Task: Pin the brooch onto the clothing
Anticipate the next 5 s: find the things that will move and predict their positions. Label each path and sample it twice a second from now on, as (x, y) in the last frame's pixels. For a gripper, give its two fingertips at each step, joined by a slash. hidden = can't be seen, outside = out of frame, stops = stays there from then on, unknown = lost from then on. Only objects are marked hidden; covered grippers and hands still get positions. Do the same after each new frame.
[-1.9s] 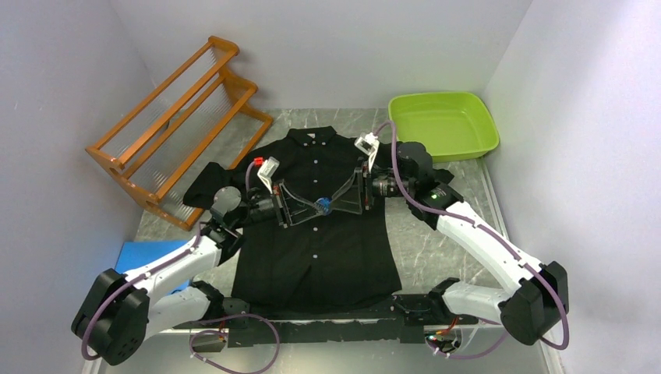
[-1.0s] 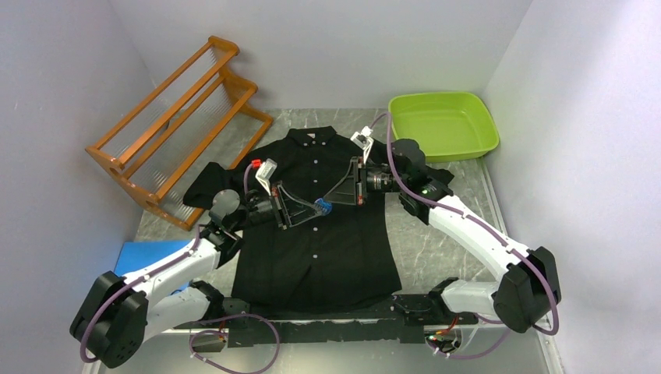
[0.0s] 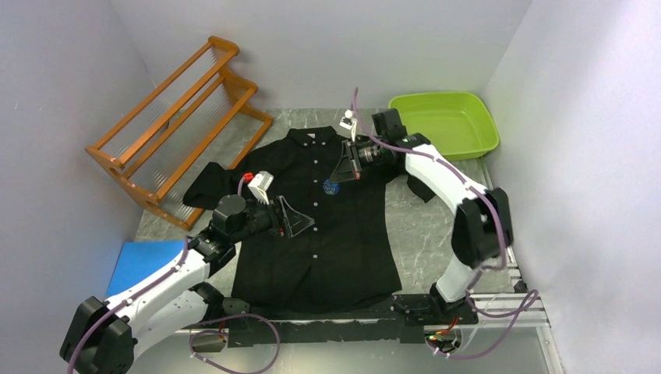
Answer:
round blue brooch: (330, 187) (328, 192) (326, 193) (330, 197) (340, 198) (350, 198) (353, 194) hidden hidden hidden hidden
robot's left gripper: (299, 216)/(313, 220) (288, 225)/(307, 226) (288, 228)/(307, 228) (288, 230)/(307, 230) (285, 233)/(304, 232) (282, 224)/(302, 226) (308, 207)/(326, 215) (336, 195)/(352, 204) (343, 190)/(357, 197) (353, 192)/(353, 192) (351, 193)/(351, 193)
robot's right gripper: (329, 182)/(330, 182) (326, 189)/(326, 189) (324, 191)/(324, 191) (329, 193)/(329, 193) (338, 196)/(338, 196) (349, 195)/(349, 195) (352, 189)/(352, 189) (352, 190)/(352, 190) (351, 189)/(352, 189) (353, 187)/(354, 187) (351, 170)/(376, 170)

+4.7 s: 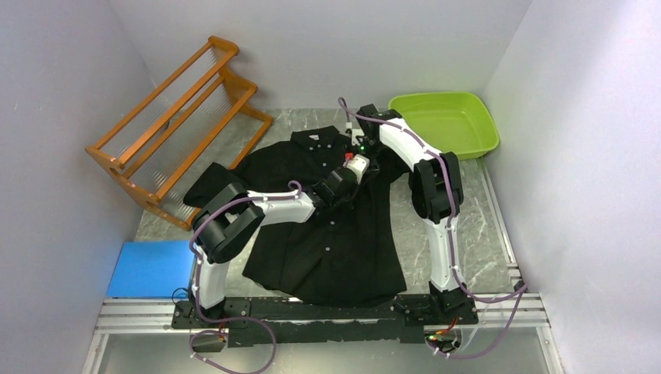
robot's right gripper: (347, 185)/(361, 185) (360, 163)/(385, 163) (367, 173)/(386, 169) (360, 188)/(368, 179) (355, 192)/(361, 183) (351, 192)/(355, 186) (350, 187)/(351, 186) (348, 190)/(349, 189) (347, 189)/(348, 189) (349, 192)/(355, 189) (352, 187)/(372, 170)

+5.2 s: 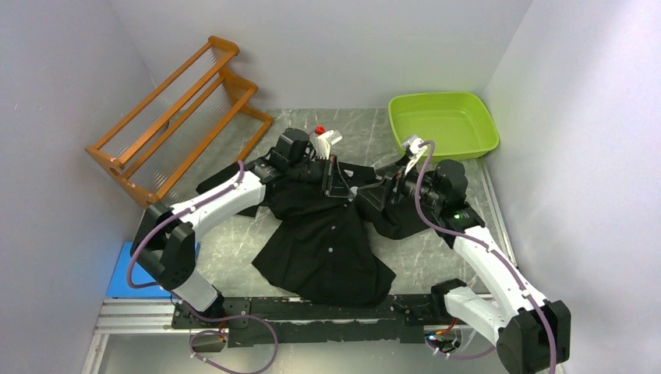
round blue brooch: (353, 191) (345, 184) (346, 183) (344, 182) (346, 187) (345, 190) (342, 188) (341, 183) (341, 177) stops
robot's left gripper: (352, 195)/(352, 195) (344, 188)/(344, 188) (345, 187)/(345, 187) (342, 184)/(342, 184) (343, 190)/(343, 190) (343, 193)/(343, 193) (341, 193)/(341, 194) (327, 184)/(336, 193) (333, 175)/(336, 179) (336, 176)/(338, 179) (339, 180)/(339, 180)
robot's right gripper: (358, 189)/(375, 171) (357, 198)/(365, 179) (344, 194)/(349, 182) (346, 193)/(348, 187) (352, 191)/(361, 168) (349, 183)/(351, 173) (345, 186)/(345, 185) (345, 181)/(345, 180) (347, 173)/(347, 173) stops

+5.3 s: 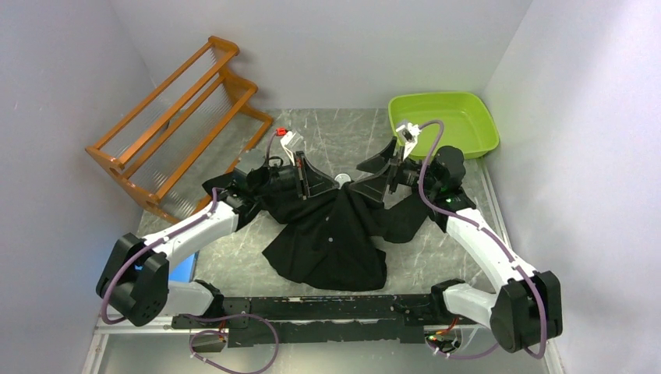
robot's right gripper: (350, 184)/(357, 166) (347, 197)/(350, 176) (341, 193)/(342, 184) (341, 197)/(342, 182) (345, 200)/(345, 186) (345, 195)/(345, 186) (344, 191)/(344, 191) (341, 186)/(341, 186) stops

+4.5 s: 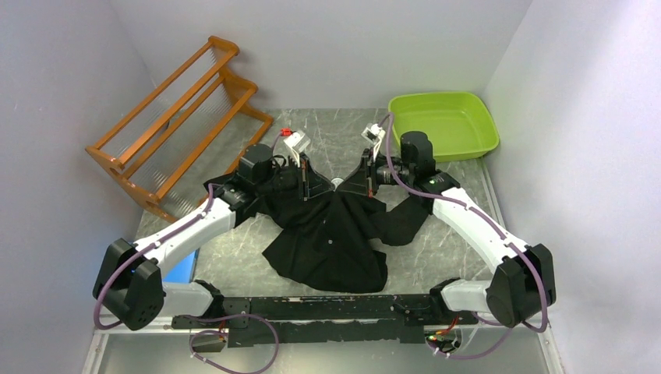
robot's left gripper: (335, 186)/(335, 186) (333, 190)/(333, 190) (335, 190)/(335, 190) (335, 190)/(335, 190) (337, 190)/(337, 190) (330, 188)/(330, 188) (325, 192)/(325, 192) (329, 195)/(329, 195) (333, 200)/(333, 200) stops
robot's right gripper: (339, 186)/(339, 185) (338, 189)/(338, 188) (341, 189)/(341, 189) (342, 190)/(343, 190) (344, 191)/(344, 191) (348, 188)/(349, 181) (347, 196)/(353, 170) (339, 196)/(347, 175) (337, 200)/(337, 189) (337, 205)/(336, 190) (338, 202)/(337, 196)

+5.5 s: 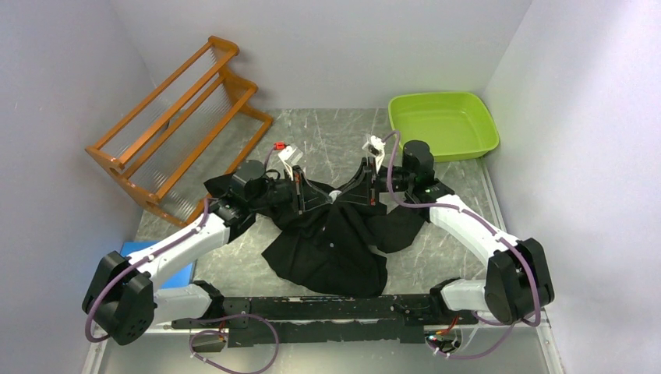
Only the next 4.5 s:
robot's right gripper: (336, 197)/(336, 195) (335, 197)/(336, 195) (334, 194)/(334, 191) (335, 192)/(336, 190) (339, 197)/(340, 195) (342, 197)/(343, 192) (341, 208)/(346, 181) (339, 203)/(340, 193) stops

